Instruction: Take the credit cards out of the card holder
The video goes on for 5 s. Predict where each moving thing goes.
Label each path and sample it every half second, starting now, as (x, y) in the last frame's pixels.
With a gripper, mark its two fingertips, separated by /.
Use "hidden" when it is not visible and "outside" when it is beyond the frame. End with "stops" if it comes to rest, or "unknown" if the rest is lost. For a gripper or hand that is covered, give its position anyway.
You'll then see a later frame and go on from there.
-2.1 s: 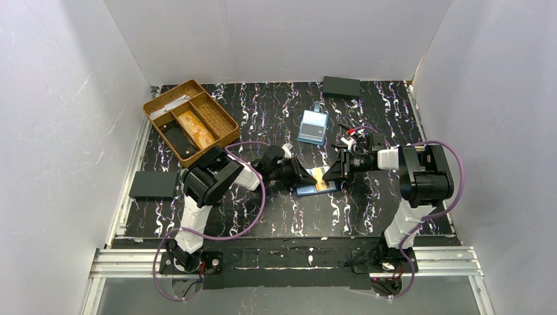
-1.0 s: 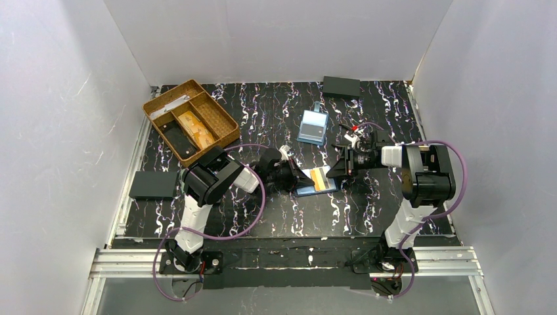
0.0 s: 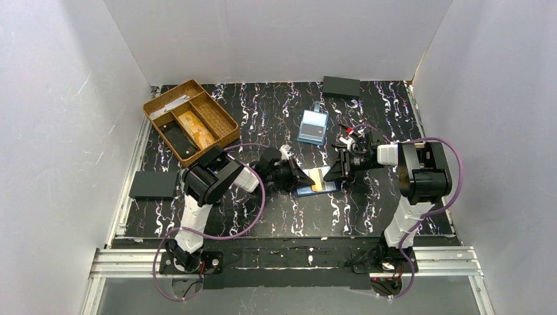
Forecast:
orange card with black stripe: (316, 179) (311, 180) (298, 183) (305, 181) (312, 178) (316, 179) hidden (322, 164) (319, 165) (290, 155) (246, 138)
robot's left gripper: (314, 183)/(315, 183) (308, 183)/(308, 183) (296, 187)/(296, 187) (291, 180)/(292, 180) (306, 183)/(307, 183) (312, 183)/(313, 184) (287, 171)/(298, 170) (304, 175)/(307, 159) (315, 173)/(316, 165) (314, 167)/(314, 166) (252, 143)/(252, 142)
robot's right gripper: (324, 178)/(325, 179) (326, 178)/(328, 179) (327, 177)/(329, 179) (333, 171)/(339, 161) (327, 192)/(323, 175) (321, 189)/(317, 180) (326, 170)/(326, 170) (326, 161)/(326, 161) (318, 163)/(318, 163) (320, 172)/(316, 153) (317, 181)/(316, 156)

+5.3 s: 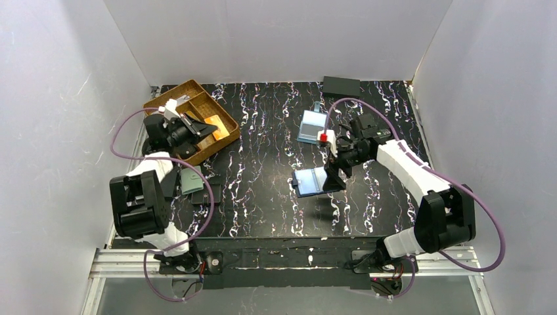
orange card with black stripe: (216, 127) (206, 129) (203, 130) (202, 131) stops
robot's left gripper: (217, 127)/(217, 127) (205, 126)/(206, 126) (205, 129)/(205, 129) (204, 131)/(204, 131) (202, 132)/(203, 131) (200, 131)/(200, 130) (195, 126)/(197, 123) (174, 124)/(190, 110) (230, 162)/(241, 150) (277, 188)/(289, 183) (292, 188)/(299, 185)
robot's right gripper: (322, 189)/(325, 170) (331, 183)/(338, 169) (333, 182)/(340, 168) (333, 182)/(340, 167) (334, 181)/(341, 167) (334, 181)/(341, 167) (335, 181)/(342, 166) (335, 181)/(342, 167) (330, 183)/(337, 178) (329, 179)/(335, 177) (326, 181)/(328, 181)

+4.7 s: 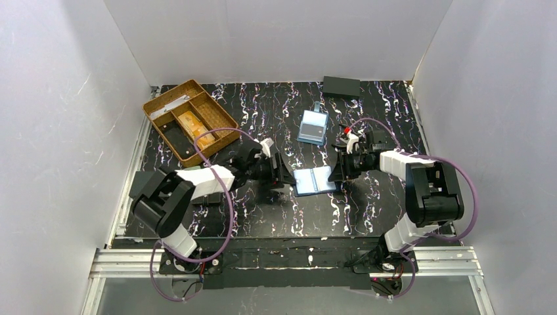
robot's left gripper: (284, 186)/(295, 182) (293, 188)/(300, 185) (295, 188)/(302, 185) (291, 189)/(298, 187) (282, 179)/(293, 177) (269, 172)/(285, 167) (263, 180)/(277, 174) (239, 164)/(246, 154) (208, 146)/(220, 135) (198, 144)/(212, 129) (189, 146)/(208, 134)
robot's right gripper: (328, 179)/(333, 178) (324, 179)/(324, 179) (313, 179)/(315, 179) (317, 178)/(321, 176) (324, 179)/(328, 176) (329, 176)/(334, 171) (348, 171)/(355, 165) (370, 156)/(390, 146) (384, 123)/(409, 120) (390, 107)/(416, 108) (388, 107)/(413, 111)

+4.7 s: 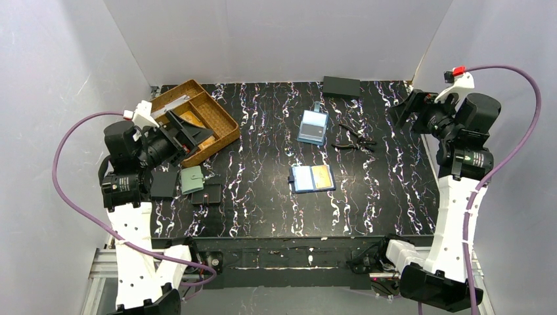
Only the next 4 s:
robot's left gripper: (196, 145)/(211, 130) (183, 144)/(206, 135) (188, 144)/(210, 137) (195, 143)/(215, 139) stops

